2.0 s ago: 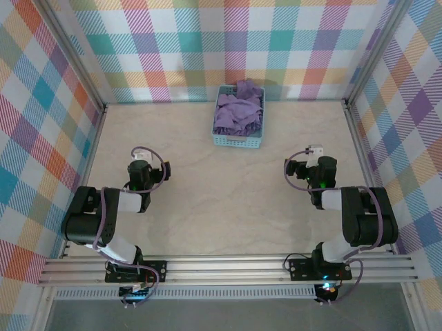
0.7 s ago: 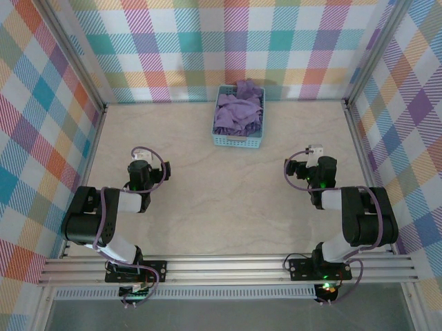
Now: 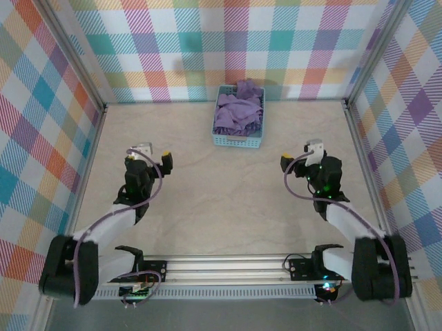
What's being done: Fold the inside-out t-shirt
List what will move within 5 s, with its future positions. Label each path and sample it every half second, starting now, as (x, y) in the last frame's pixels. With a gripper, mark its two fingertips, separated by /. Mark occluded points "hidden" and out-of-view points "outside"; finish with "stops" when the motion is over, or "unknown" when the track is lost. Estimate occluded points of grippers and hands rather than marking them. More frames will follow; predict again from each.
purple t-shirt: (239, 112) (239, 112) (239, 112) (239, 113) (265, 117) (298, 123) (311, 125) (311, 126) (318, 125) (310, 122) (258, 126)
light blue plastic basket: (239, 117) (239, 117) (239, 117) (240, 118) (267, 122) (300, 128) (314, 130) (314, 130) (320, 130) (319, 130) (316, 131)
robot's left gripper: (139, 154)/(165, 152) (126, 158)/(148, 145) (157, 168)/(179, 161) stops
robot's right gripper: (285, 154)/(308, 149) (294, 136)/(316, 140) (248, 116)/(270, 118) (232, 115)/(253, 117) (264, 126)/(285, 132) (309, 135)/(329, 145) (303, 122)/(324, 133) (303, 124)/(321, 133) (322, 118)/(325, 120) (313, 88)/(315, 89) (264, 77)/(267, 77)

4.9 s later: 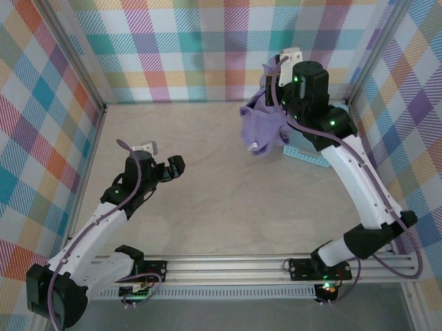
purple t-shirt: (269, 117) (226, 157) (224, 178) (221, 187) (215, 166) (209, 155) (205, 159) (204, 174) (207, 192) (207, 192) (207, 186)
robot's left gripper: (157, 166)/(180, 160) (158, 167)/(181, 161) (179, 181)/(201, 179) (199, 180)/(206, 179) (192, 159)/(192, 159) (144, 123)/(144, 123) (152, 146)/(152, 146) (159, 155)/(159, 155) (169, 169)/(169, 169) (168, 173)/(168, 173) (160, 153)/(160, 153)
robot's right gripper: (269, 77)/(272, 76) (237, 124)/(250, 122) (249, 169)/(269, 171) (243, 188)/(247, 188) (262, 166)/(262, 166) (298, 112)/(299, 112) (311, 128)/(312, 128) (298, 173)/(298, 173) (248, 175)/(266, 173) (219, 194)/(231, 191) (234, 174)/(235, 174)

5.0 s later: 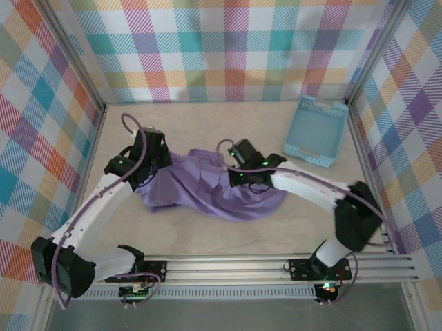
purple t-shirt: (207, 186) (202, 131) (217, 179) (217, 189) (216, 190) (215, 190) (236, 187) (243, 186) (242, 178) (214, 131) (221, 175)
robot's left gripper: (160, 154)/(160, 154) (129, 87)/(129, 87) (207, 168)/(207, 168) (179, 179)/(197, 179) (138, 188)/(153, 176) (145, 189)/(159, 176) (153, 180)/(170, 167) (176, 173)/(190, 164) (188, 150)/(188, 150) (133, 96)/(133, 96) (167, 195)/(167, 195)
robot's right gripper: (234, 175)/(234, 175) (294, 112)/(294, 112) (287, 184)/(291, 185) (253, 157)/(273, 158) (206, 192)/(222, 186) (211, 187)/(212, 187) (290, 173)/(291, 173) (294, 187)/(295, 187) (292, 172)/(293, 172) (321, 131)/(321, 131) (292, 202)/(293, 202)

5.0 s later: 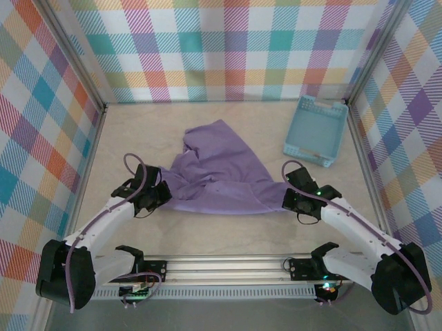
purple t-shirt: (221, 175) (224, 177) (224, 177) (224, 177) (225, 177) (226, 176) (229, 172) (226, 154) (232, 166) (230, 172) (225, 175)
robot's left gripper: (167, 195)/(167, 195) (166, 191)/(166, 191) (166, 194)/(166, 194) (166, 196)/(166, 196) (157, 200)/(166, 194) (160, 199)/(171, 191) (165, 180)/(166, 180) (119, 120)/(119, 120) (105, 114)/(105, 114) (139, 129)/(139, 129) (142, 129)/(158, 120)
robot's right gripper: (291, 202)/(293, 202) (271, 172)/(290, 176) (246, 188)/(263, 187) (244, 185)/(247, 184) (267, 177)/(267, 177) (278, 193)/(279, 193) (284, 174)/(285, 174) (323, 122)/(324, 122) (356, 88)/(357, 88) (268, 91)/(268, 91) (258, 101)/(277, 101)

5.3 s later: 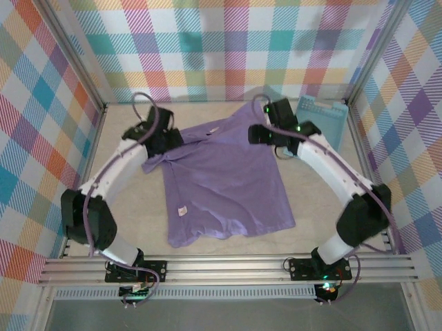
purple t-shirt: (222, 177) (221, 177) (221, 177) (220, 174) (219, 172) (219, 170) (221, 167) (222, 165) (223, 164) (222, 163) (221, 161)
robot's left gripper: (155, 148)/(174, 140) (158, 202)/(179, 196) (158, 200)/(181, 192) (168, 201)/(192, 199) (211, 200)/(234, 214) (221, 191)/(223, 192) (223, 175)/(223, 175) (223, 173)/(223, 173) (228, 163)/(228, 163) (233, 142)/(233, 142) (238, 128)/(239, 129)
robot's right gripper: (254, 135)/(275, 134) (242, 222)/(257, 217) (244, 230)/(249, 228) (248, 219)/(249, 219) (246, 199)/(246, 199) (247, 195)/(248, 194) (231, 224)/(245, 213) (212, 227)/(223, 212) (215, 186)/(231, 176) (216, 151)/(233, 146) (206, 150)/(228, 148)

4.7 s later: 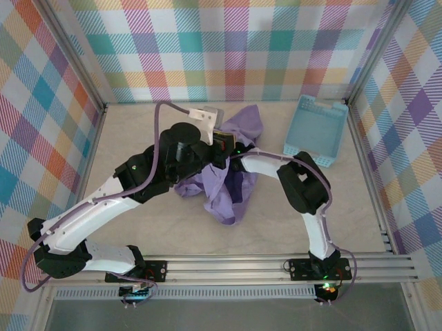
purple t-shirt: (221, 162) (220, 160) (215, 159) (200, 172) (211, 176) (218, 188) (217, 185) (216, 183) (212, 181) (205, 166) (212, 161)
robot's left gripper: (233, 136)/(233, 136) (238, 127)/(238, 127) (210, 111)/(210, 111) (154, 102)/(154, 102) (166, 151)/(167, 151) (177, 163)/(198, 161) (207, 174)/(221, 179) (219, 164)/(219, 164) (212, 145)/(212, 145) (191, 124)/(191, 124) (158, 109)/(159, 109)
robot's right gripper: (211, 148)/(229, 145) (207, 152)/(228, 150) (218, 158)/(220, 158) (222, 178)/(222, 178) (221, 168)/(222, 167) (226, 162)/(227, 161) (225, 167)/(225, 167) (231, 163)/(234, 162) (229, 185)/(245, 177) (235, 190)/(238, 189) (257, 126)/(258, 126)

